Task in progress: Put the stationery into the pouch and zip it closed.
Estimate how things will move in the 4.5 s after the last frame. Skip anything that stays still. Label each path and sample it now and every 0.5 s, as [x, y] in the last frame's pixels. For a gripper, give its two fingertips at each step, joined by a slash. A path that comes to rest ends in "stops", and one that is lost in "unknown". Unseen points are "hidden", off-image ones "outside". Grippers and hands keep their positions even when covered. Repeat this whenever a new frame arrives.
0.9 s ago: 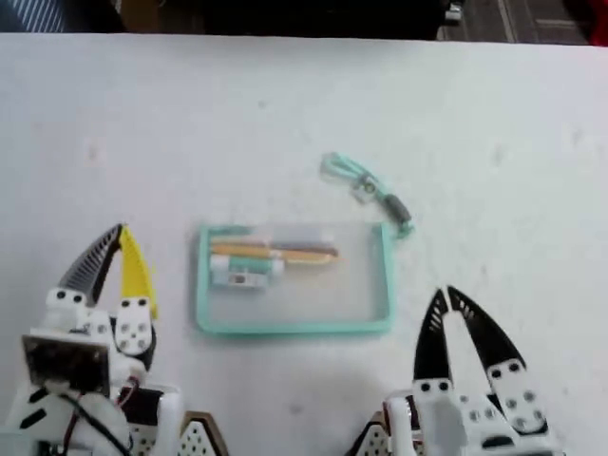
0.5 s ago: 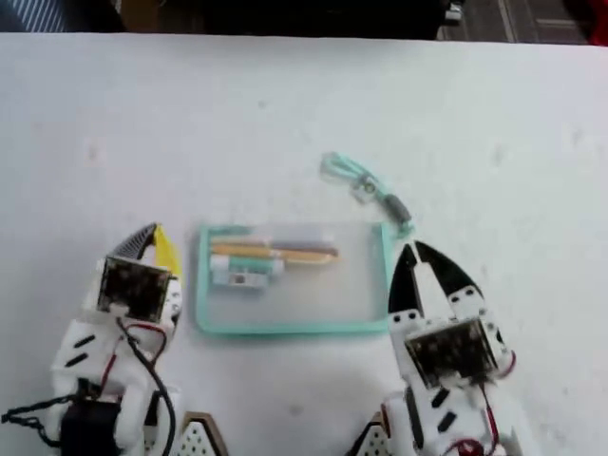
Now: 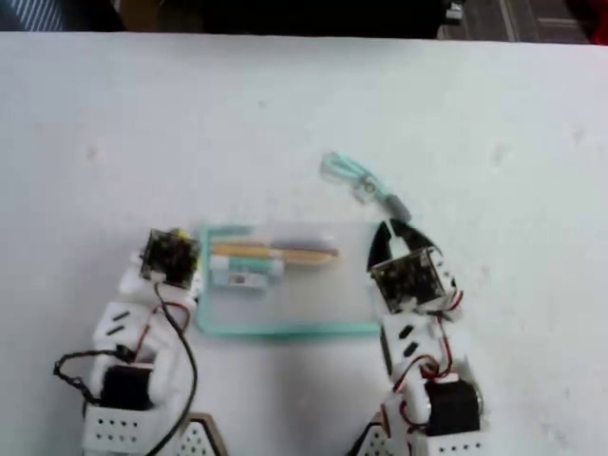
left gripper: [176, 229]/[181, 229] [167, 256]/[172, 257] [170, 276]/[175, 277] [173, 295]/[178, 296] [175, 310]/[181, 312] stops
right gripper: [384, 221]/[390, 219] [374, 234]/[380, 232] [376, 262]/[383, 259] [378, 289]/[386, 286] [379, 312]/[389, 308] stops

